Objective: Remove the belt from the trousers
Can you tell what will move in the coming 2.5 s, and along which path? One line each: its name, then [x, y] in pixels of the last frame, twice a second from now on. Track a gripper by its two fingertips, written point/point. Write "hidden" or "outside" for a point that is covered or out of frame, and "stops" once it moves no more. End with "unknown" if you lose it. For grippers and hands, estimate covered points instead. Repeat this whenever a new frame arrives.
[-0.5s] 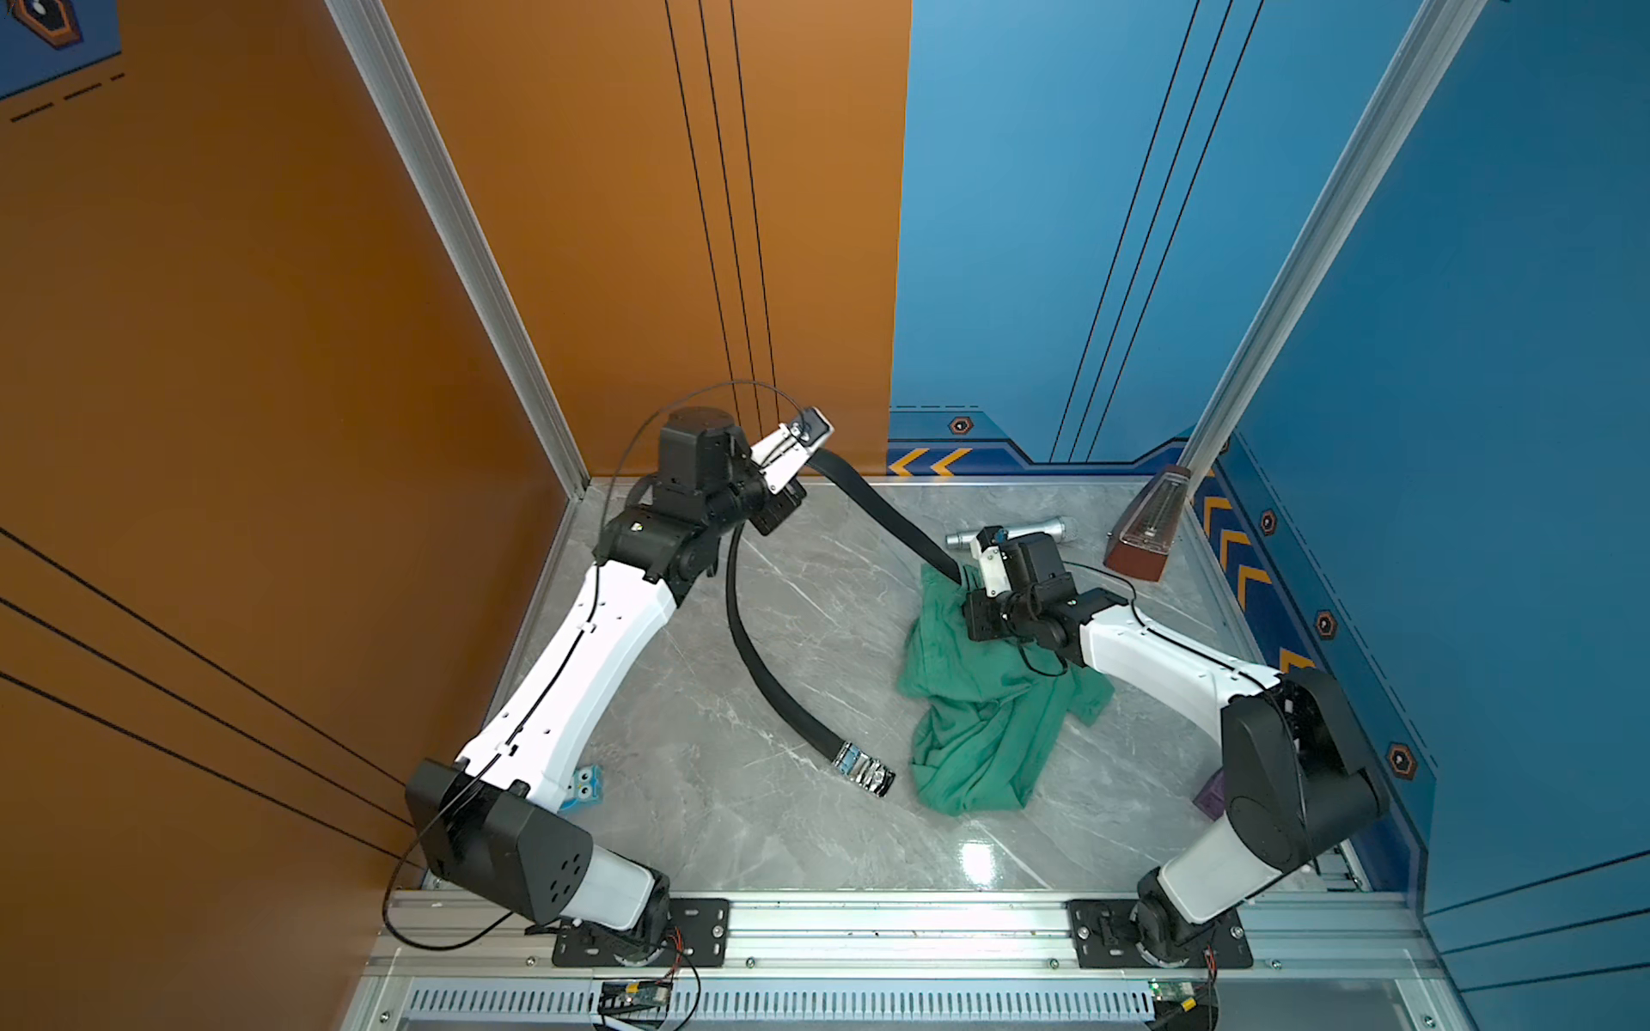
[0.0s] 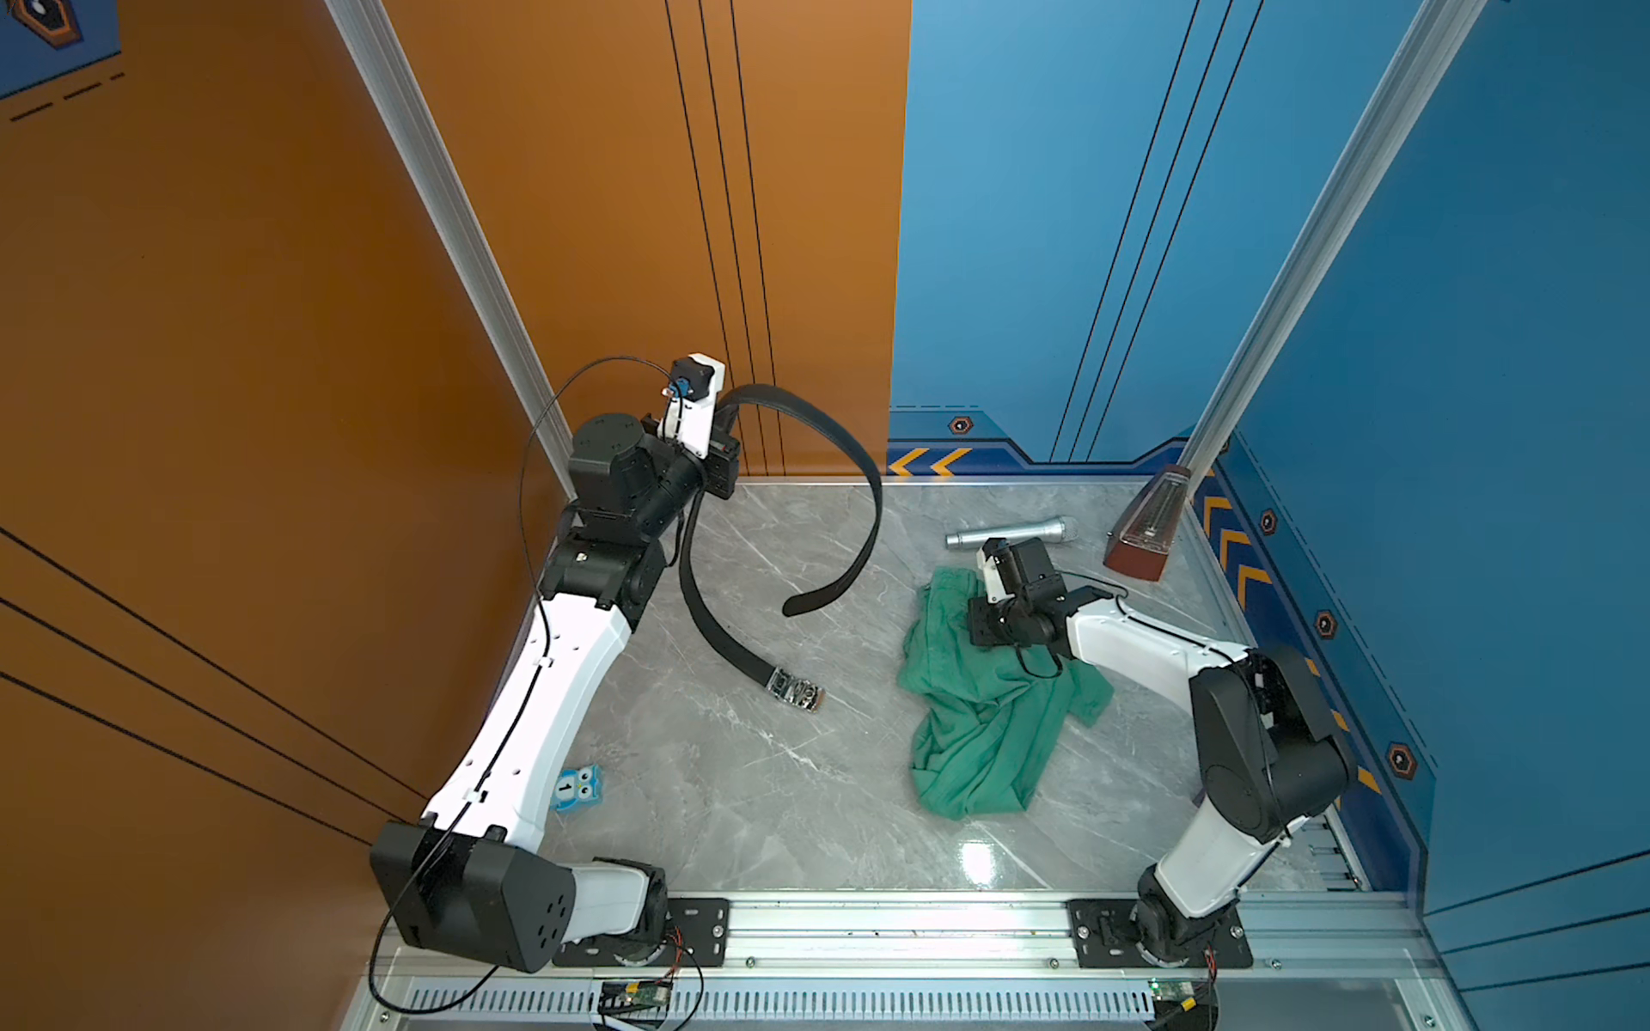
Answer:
black belt with silver buckle: [779, 536] [803, 575] [820, 577] stops
robot's left gripper: [734, 406]/[737, 407] [723, 483]/[786, 512] [674, 673]/[739, 685] [653, 648]/[716, 652] [642, 631]/[704, 626] unknown
robot's right gripper: [968, 623]/[977, 622] [1035, 568]/[1111, 561] [1104, 681]/[1177, 695] [1084, 627]/[1149, 638] [1076, 622]/[1140, 630] unknown

